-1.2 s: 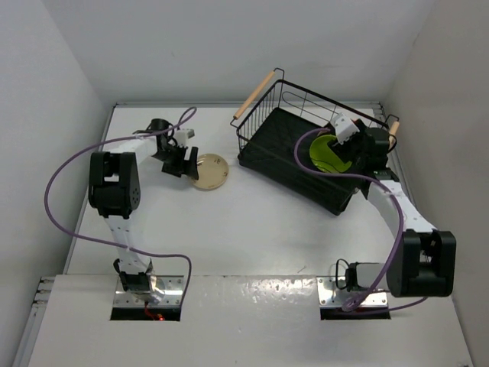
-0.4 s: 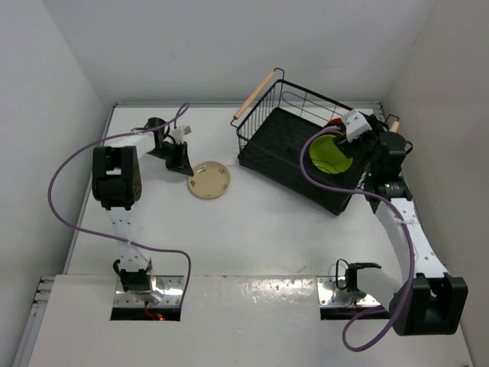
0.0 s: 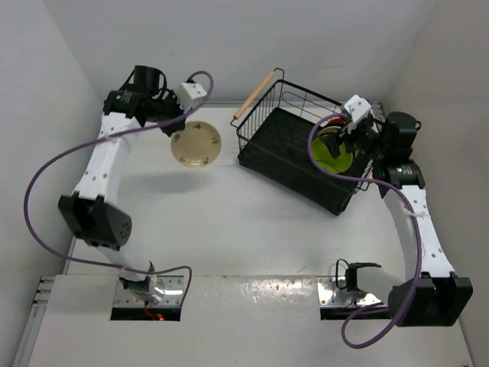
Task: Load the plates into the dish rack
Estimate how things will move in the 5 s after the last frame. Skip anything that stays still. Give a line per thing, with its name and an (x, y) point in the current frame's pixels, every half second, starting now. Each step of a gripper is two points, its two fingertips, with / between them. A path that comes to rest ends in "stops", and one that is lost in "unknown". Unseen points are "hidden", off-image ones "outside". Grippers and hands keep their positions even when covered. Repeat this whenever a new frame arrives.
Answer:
beige patterned plate: (196, 144) (257, 151) (268, 153) (269, 155) (304, 125) (325, 140) (331, 154) (329, 160) stops
robot's left gripper: (184, 127)/(184, 127) (253, 129)/(253, 129) (265, 130)/(265, 130) (266, 126)/(267, 131) (197, 68)/(223, 92) (156, 140)/(181, 149) (158, 142)/(182, 149) (158, 143)/(182, 149) (153, 137)/(178, 146) (138, 151)/(166, 165) (135, 180)/(163, 192)
robot's right gripper: (321, 135)/(341, 116) (285, 134)/(295, 116) (279, 144)/(287, 129) (281, 134)/(281, 134) (331, 87)/(332, 86) (329, 137)/(329, 136) (333, 146)/(334, 145) (325, 153)/(338, 141) (336, 129)/(366, 114) (324, 184)/(352, 174) (336, 187)/(365, 185)

